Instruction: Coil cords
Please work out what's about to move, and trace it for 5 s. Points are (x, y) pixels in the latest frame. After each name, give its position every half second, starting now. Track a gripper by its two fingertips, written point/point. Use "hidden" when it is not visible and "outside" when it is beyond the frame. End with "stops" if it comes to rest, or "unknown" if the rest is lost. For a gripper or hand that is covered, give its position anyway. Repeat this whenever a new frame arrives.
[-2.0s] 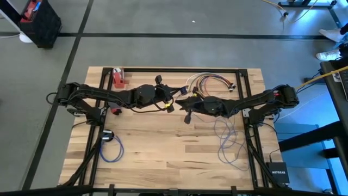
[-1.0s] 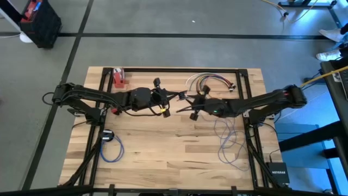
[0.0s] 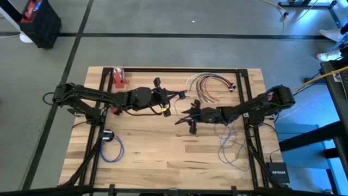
small dark blue spool: (182, 95) (182, 95) (182, 95) (182, 95) (182, 97) (180, 95) (177, 92) (176, 90) (178, 88) (180, 87) (182, 88)
robot's left gripper: (178, 93)/(178, 93) (178, 93)/(178, 93) (178, 93)/(178, 93) (178, 93)/(178, 93) (178, 95)/(178, 95) (177, 95)/(177, 95) (174, 87)/(174, 87) (173, 88)/(173, 88) (175, 87)/(175, 87) (176, 85)/(177, 85) (178, 86)/(179, 86)
robot's right gripper: (180, 120)/(181, 114) (179, 122)/(180, 116) (178, 119)/(179, 114) (180, 115)/(180, 115) (189, 105)/(190, 105) (199, 96)/(199, 96) (198, 98)/(198, 98) (202, 94)/(202, 94) (191, 97)/(191, 97) (181, 100)/(181, 100) (176, 98)/(176, 98)

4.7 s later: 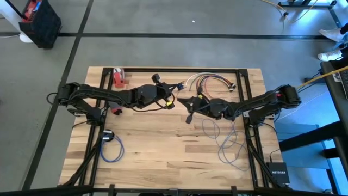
small dark blue spool: (181, 86) (182, 89) (180, 93) (180, 92) (180, 91) (181, 91) (181, 91) (181, 91) (182, 91) (182, 94) (179, 95)
robot's left gripper: (177, 85)/(177, 85) (179, 87)/(179, 88) (176, 92)/(176, 92) (175, 91)/(175, 91) (175, 91)/(175, 92) (175, 90)/(176, 91) (176, 90)/(176, 90) (176, 89)/(176, 89) (176, 89)/(176, 89) (177, 92)/(177, 92) (174, 93)/(174, 93)
robot's right gripper: (177, 99)/(177, 99) (178, 100)/(178, 100) (189, 99)/(189, 99) (192, 97)/(194, 94) (204, 96)/(207, 90) (198, 103)/(201, 98) (194, 106)/(196, 101) (183, 109)/(186, 103) (183, 105)/(183, 104) (190, 99)/(190, 99) (197, 93)/(198, 93)

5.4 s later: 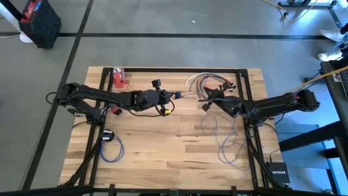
small dark blue spool: (178, 95) (178, 93) (178, 90) (179, 91) (182, 89) (183, 90) (183, 90) (183, 90) (183, 90) (183, 89) (183, 94)
robot's right gripper: (203, 87)/(203, 87) (195, 89)/(195, 89) (177, 90)/(177, 90) (174, 95)/(174, 95) (174, 96)/(174, 96) (178, 102)/(178, 102) (182, 103)/(183, 99) (190, 105)/(191, 101) (179, 106)/(180, 102) (175, 102)/(176, 99) (180, 98)/(181, 98)

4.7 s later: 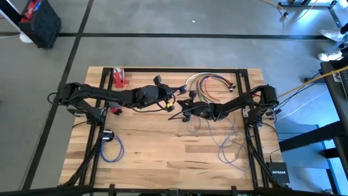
robot's right gripper: (178, 101)/(178, 101) (185, 96)/(185, 95) (191, 88)/(192, 88) (187, 92)/(187, 91) (178, 94)/(178, 94) (172, 98)/(172, 97) (180, 92)/(181, 92) (188, 101)/(190, 95) (184, 110)/(185, 105) (179, 107)/(181, 102) (180, 103)/(180, 102)

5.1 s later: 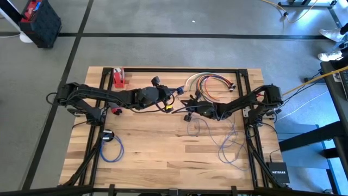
small dark blue spool: (180, 91) (178, 91) (177, 92) (176, 91) (176, 90) (177, 90) (178, 90) (181, 100) (185, 112) stops
robot's left gripper: (175, 89)/(175, 90) (173, 91)/(173, 91) (172, 91)/(172, 91) (171, 89)/(171, 89) (172, 89)/(172, 89) (172, 89)/(172, 89) (173, 89)/(173, 89) (173, 90)/(173, 90) (173, 90)/(173, 90) (174, 94)/(175, 97) (183, 104)/(184, 108)
robot's right gripper: (181, 101)/(181, 100) (187, 94)/(187, 93) (192, 84)/(192, 84) (186, 89)/(186, 89) (180, 93)/(180, 93) (170, 100)/(170, 100) (174, 97)/(174, 97) (180, 94)/(181, 93) (180, 99)/(181, 94) (194, 100)/(196, 95) (198, 103)/(200, 98)

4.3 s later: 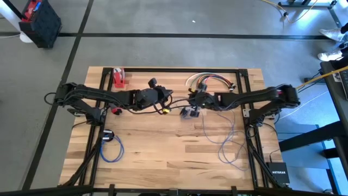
small dark blue spool: (186, 113) (185, 112) (185, 112) (184, 112) (183, 112) (182, 111) (183, 112) (180, 107) (177, 105) (177, 107) (177, 109)
robot's left gripper: (172, 91)/(173, 92) (178, 97)/(180, 101) (181, 106)/(183, 110) (180, 107)/(182, 110) (180, 110)/(180, 110) (179, 106)/(179, 106) (180, 111)/(180, 111) (175, 101)/(175, 101) (173, 102)/(173, 102) (173, 103)/(173, 103) (174, 105)/(174, 105)
robot's right gripper: (187, 100)/(189, 95) (199, 103)/(201, 99) (197, 102)/(199, 97) (197, 102)/(199, 97) (197, 102)/(199, 98) (197, 105)/(198, 100) (194, 112)/(195, 107) (190, 109)/(190, 104) (182, 102)/(183, 97) (178, 99)/(179, 94) (179, 100)/(180, 95)

